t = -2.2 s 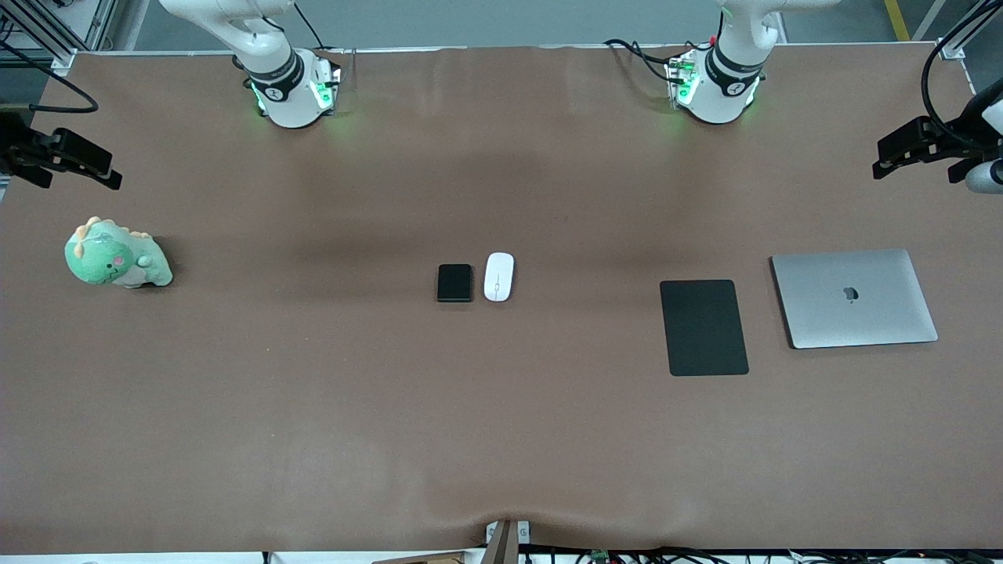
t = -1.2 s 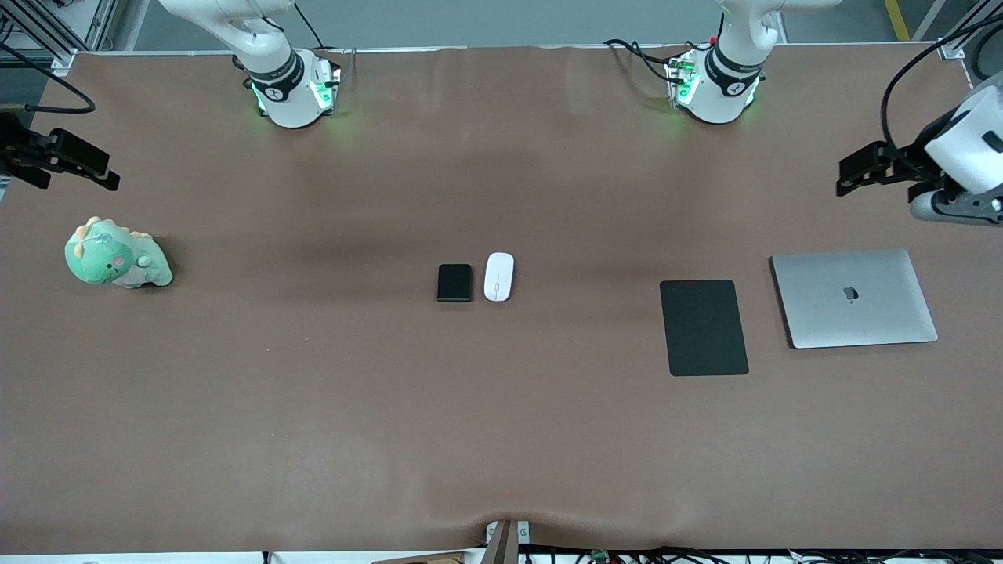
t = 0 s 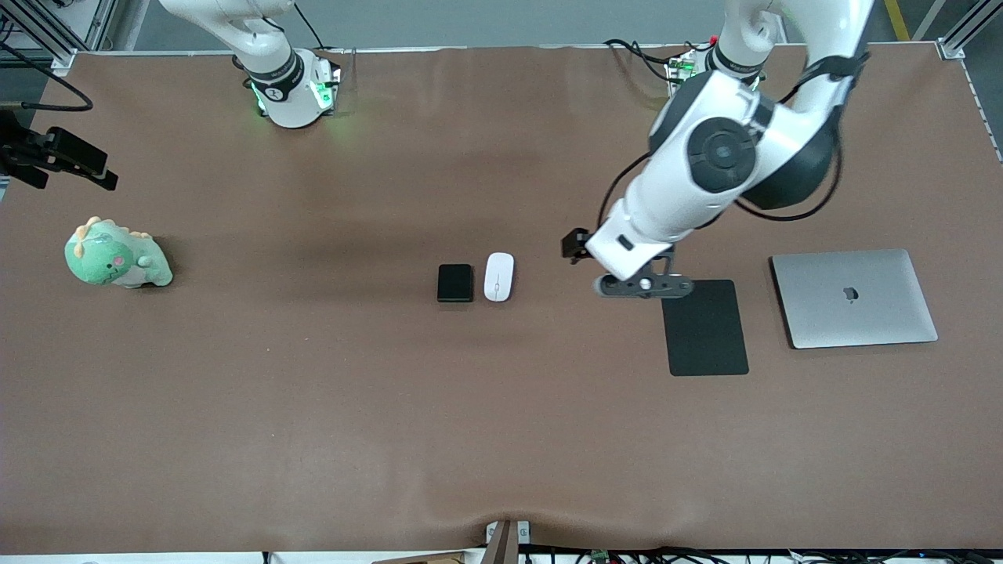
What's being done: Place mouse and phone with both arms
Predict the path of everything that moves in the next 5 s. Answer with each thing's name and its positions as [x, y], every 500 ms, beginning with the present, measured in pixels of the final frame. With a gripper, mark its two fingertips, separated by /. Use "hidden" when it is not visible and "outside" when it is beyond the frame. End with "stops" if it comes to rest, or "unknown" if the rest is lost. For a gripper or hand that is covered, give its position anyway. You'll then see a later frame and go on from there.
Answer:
white computer mouse: [498, 276] [498, 276] [498, 276] [498, 276] [498, 276] [498, 276] [498, 277] [498, 279] [504, 288] [539, 306] [569, 316]
robot's left gripper: [572, 259]/[624, 260] [512, 266]/[560, 267] [488, 264]/[532, 266] [482, 274]/[524, 274] [482, 276]/[523, 276] [481, 279]/[521, 281] [482, 279]/[521, 280] [486, 278]/[512, 279] [483, 286]/[509, 287] [519, 305]/[548, 304] [577, 322]/[608, 320]
robot's right gripper: [50, 184]/[114, 185] [50, 184]/[114, 185] [53, 186]/[117, 188] [68, 199]/[130, 200] [78, 206]/[139, 206] [128, 223]/[187, 220] [177, 236]/[233, 230] [235, 239]/[287, 235] [287, 250]/[337, 251] [334, 258]/[382, 261] [378, 270]/[424, 274]

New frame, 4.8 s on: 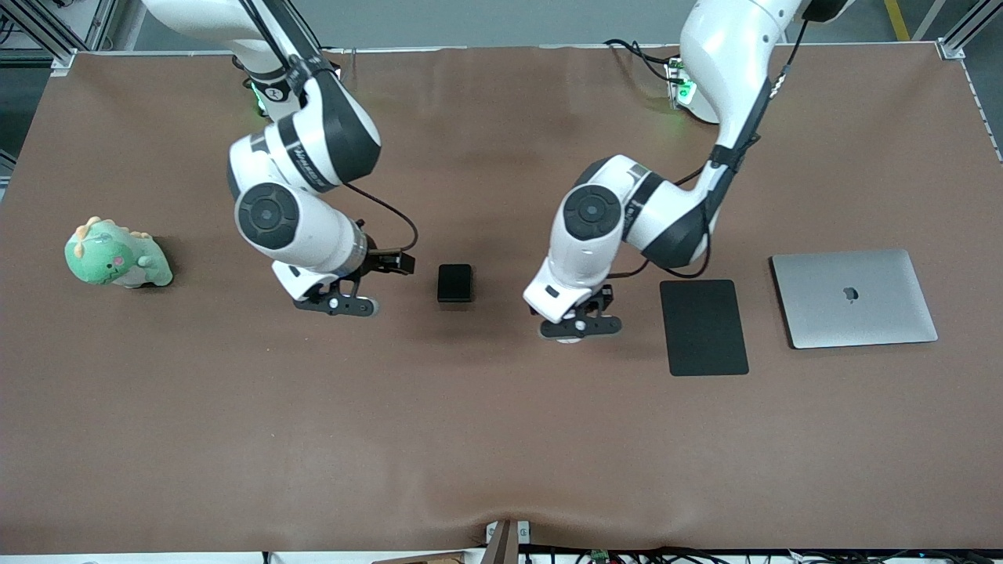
white computer mouse: [569, 316] hidden hidden hidden [713, 318] [712, 319] [710, 321] stops
small black phone: [454, 282] [454, 282] [454, 282] [454, 282] [454, 282] [450, 284] [441, 287] [433, 291] [388, 295] [334, 288] [295, 283]
robot's left gripper: [550, 317]/[580, 315] [603, 325]/[634, 323] [631, 319]/[662, 319] [663, 306]/[695, 306] [698, 309]/[728, 307] [705, 315]/[733, 312] [698, 311]/[726, 310] [695, 318]/[722, 318] [692, 326]/[719, 326] [689, 327]/[716, 327] [685, 334]/[727, 333]
robot's right gripper: [359, 264]/[406, 268] [397, 277]/[441, 279] [420, 289]/[461, 290] [433, 287]/[473, 287] [435, 286]/[475, 285] [436, 284]/[475, 283] [437, 284]/[471, 283] [426, 287]/[458, 288] [371, 295]/[404, 302] [318, 285]/[351, 291] [281, 281]/[314, 285]

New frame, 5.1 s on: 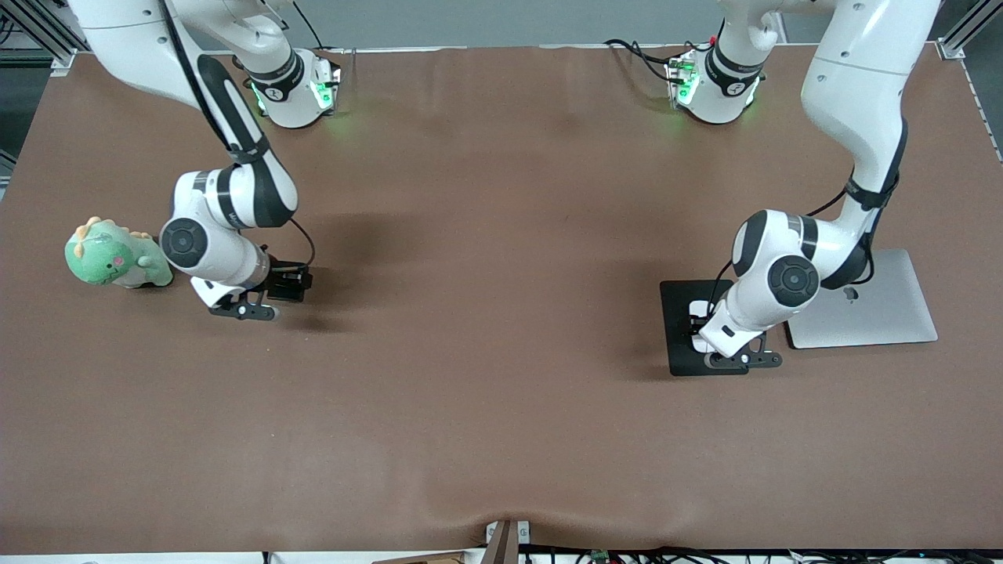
small black phone: [287, 282] [257, 275] [244, 270] stops
robot's left gripper: [688, 334]/[731, 333] [713, 313]/[760, 312] [742, 292]/[797, 292] [801, 274]/[864, 279] [829, 198]/[899, 203] [857, 177]/[928, 179] [873, 173]/[942, 173] [872, 176]/[941, 177] [875, 174]/[943, 179] [887, 175]/[956, 178] [887, 175]/[955, 178]
robot's right gripper: [272, 281]/[304, 284] [234, 278]/[265, 277] [231, 270]/[262, 269] [230, 267]/[260, 265] [231, 265]/[262, 263] [225, 269]/[263, 265] [211, 288]/[254, 279] [215, 290]/[260, 278] [226, 288]/[270, 275] stops

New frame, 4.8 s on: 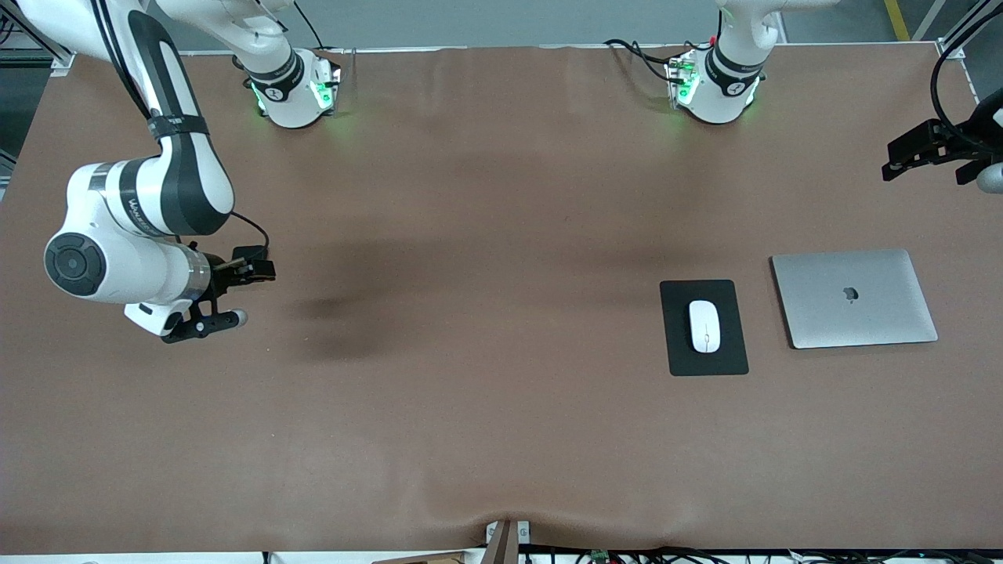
robot's left gripper: [887, 175]/[956, 178] [886, 176]/[954, 178] [888, 179]/[957, 180] [887, 183]/[956, 184] [884, 184]/[952, 185] [883, 185]/[952, 186] [884, 185]/[952, 186] [881, 187]/[949, 189] [863, 186]/[931, 191] [854, 194]/[922, 199] [854, 197]/[921, 203]

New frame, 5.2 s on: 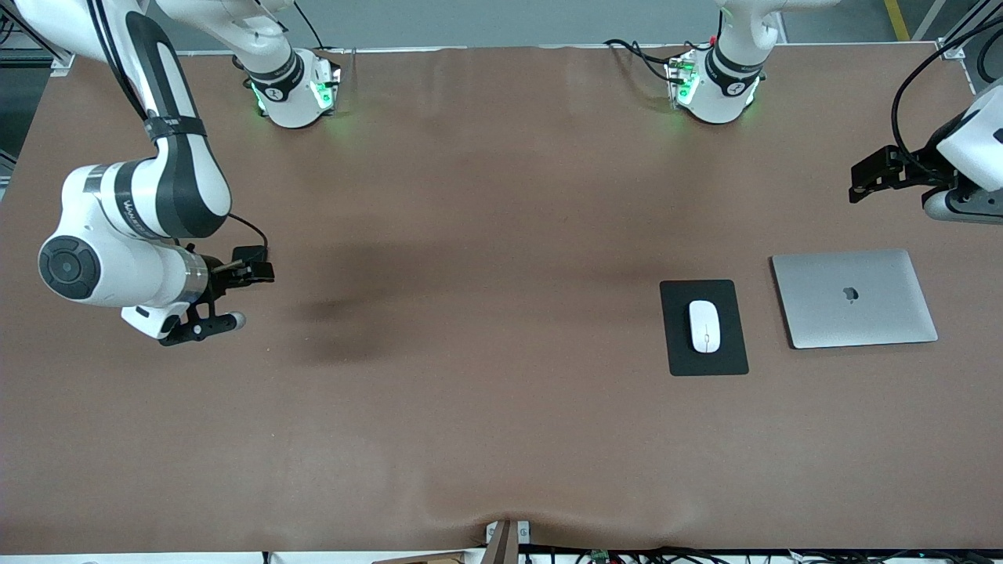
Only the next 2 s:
robot's right gripper: [226, 289]/[270, 277] [218, 294]/[264, 281] [167, 280]/[219, 270] [87, 222]/[147, 213] [72, 206]/[131, 200]

